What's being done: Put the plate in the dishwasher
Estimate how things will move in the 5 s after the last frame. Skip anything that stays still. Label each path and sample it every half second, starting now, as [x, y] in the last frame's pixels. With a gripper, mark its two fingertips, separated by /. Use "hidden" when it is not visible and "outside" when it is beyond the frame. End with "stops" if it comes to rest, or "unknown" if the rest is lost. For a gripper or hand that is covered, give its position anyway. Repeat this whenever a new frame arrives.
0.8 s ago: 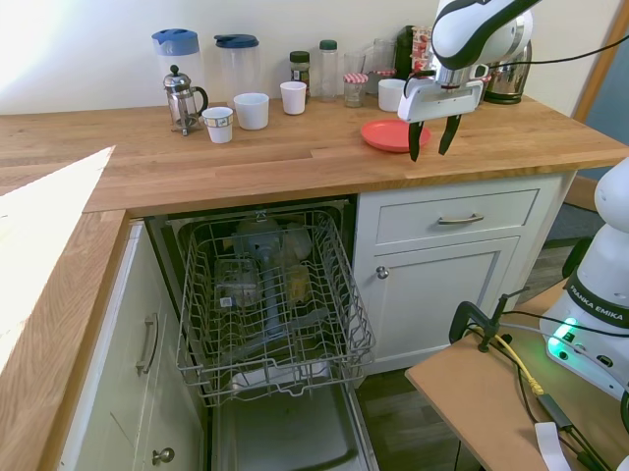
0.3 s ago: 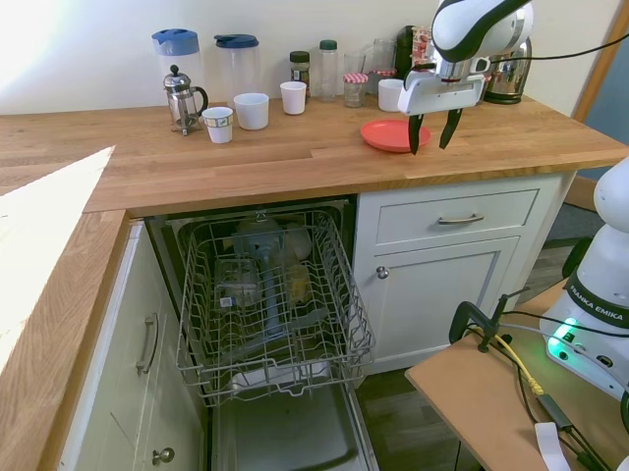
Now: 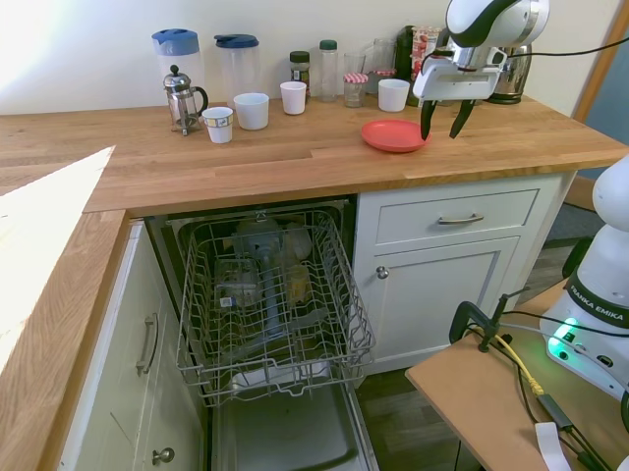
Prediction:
red plate: [395, 135] [395, 135] [395, 135] [394, 135] [389, 135] [387, 138] [373, 102] [320, 82] [290, 177] [272, 241] [262, 274]
robot gripper: [424, 139]/[452, 137] [418, 128]/[445, 133] [406, 132]/[431, 139] [406, 137]/[427, 142] [411, 140]/[421, 143] [413, 140]/[417, 141] [400, 100]/[404, 101] [347, 64]/[351, 63] [309, 139]/[312, 136] [276, 216]/[280, 213] [260, 262]/[263, 261]

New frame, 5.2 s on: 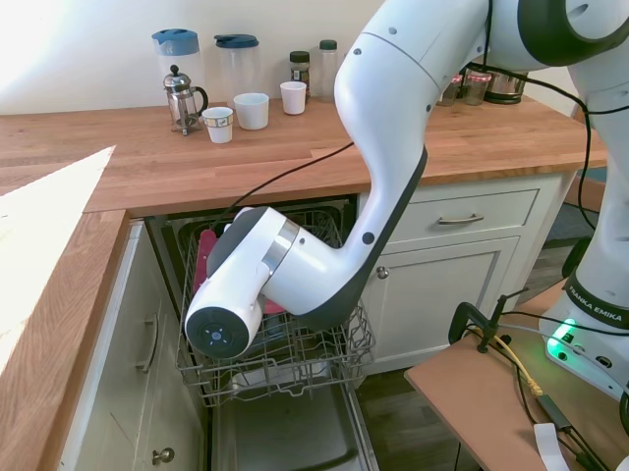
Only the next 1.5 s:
red plate: [260, 286] [258, 293] [256, 301] [255, 308]
robot gripper: [257, 276]/[259, 276] [263, 286]/[263, 288] [269, 297]/[268, 300] [274, 307]/[271, 312]

